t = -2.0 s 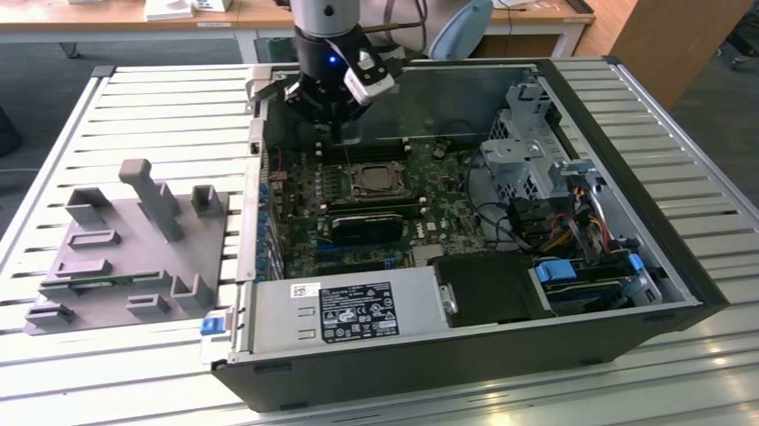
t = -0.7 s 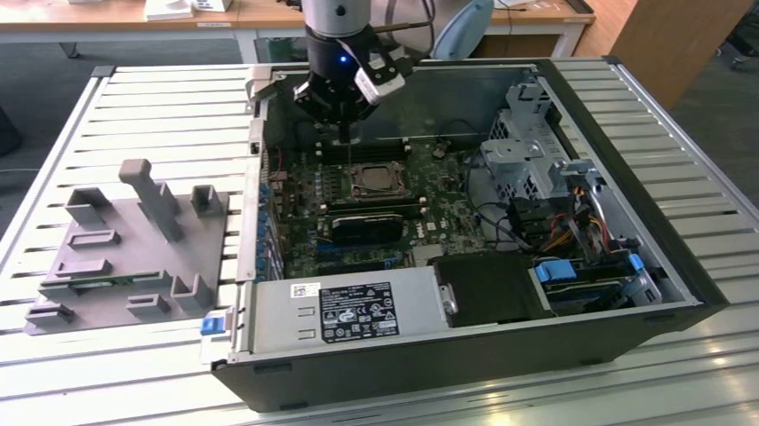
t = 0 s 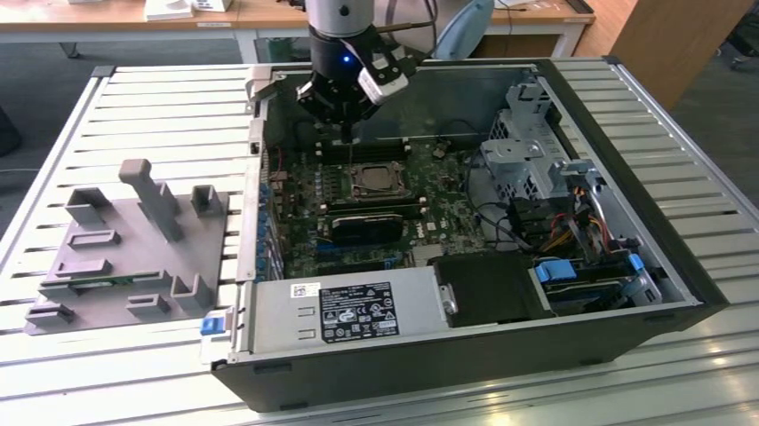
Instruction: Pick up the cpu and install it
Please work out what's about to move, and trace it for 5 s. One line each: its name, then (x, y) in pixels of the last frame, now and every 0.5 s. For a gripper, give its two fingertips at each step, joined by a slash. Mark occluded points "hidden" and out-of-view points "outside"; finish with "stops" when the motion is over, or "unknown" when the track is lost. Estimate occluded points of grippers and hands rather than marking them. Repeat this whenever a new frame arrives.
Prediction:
thin metal socket lever: (351, 153) (358, 153) (364, 153) (365, 153) stops
gripper: (347, 148)/(347, 148) (349, 148)/(349, 148) (352, 148)/(351, 148) (354, 148)/(354, 148) (354, 144)/(354, 144) (356, 146)/(355, 146) (360, 148)/(360, 148) (363, 151)/(362, 151) (365, 153)/(365, 153) stops

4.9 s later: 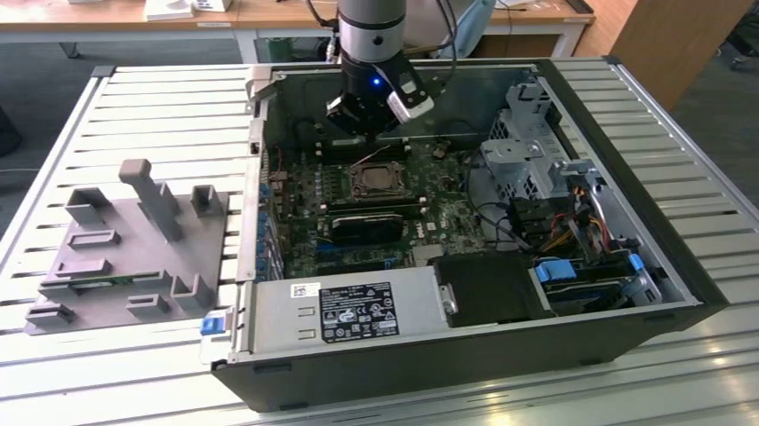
gripper: (369, 156)/(369, 156) (372, 156)/(371, 156) (374, 157)/(373, 157) (377, 157)/(376, 157) (379, 158)/(378, 158) (381, 160)/(381, 160) stops

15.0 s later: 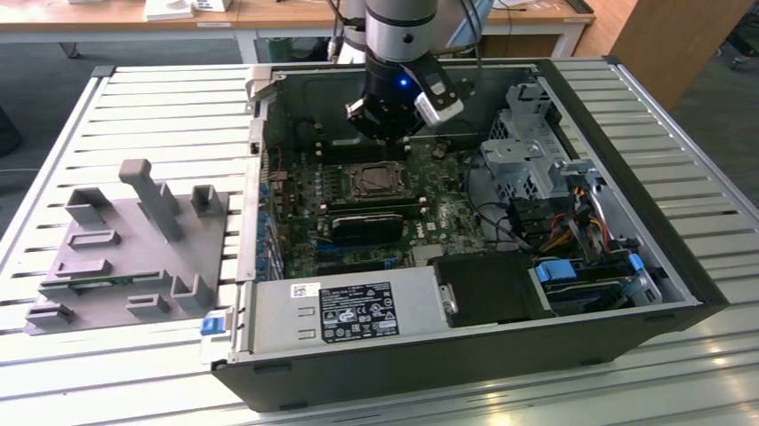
gripper: (388, 161)/(388, 161) (390, 167)/(389, 167) (392, 176)/(391, 176) (391, 180)/(391, 180) (392, 184)/(391, 184) (388, 185)/(388, 185) (385, 188)/(385, 188) (379, 190)/(379, 190) (373, 192)/(372, 192) (371, 196)/(371, 196) (370, 200)/(370, 200)

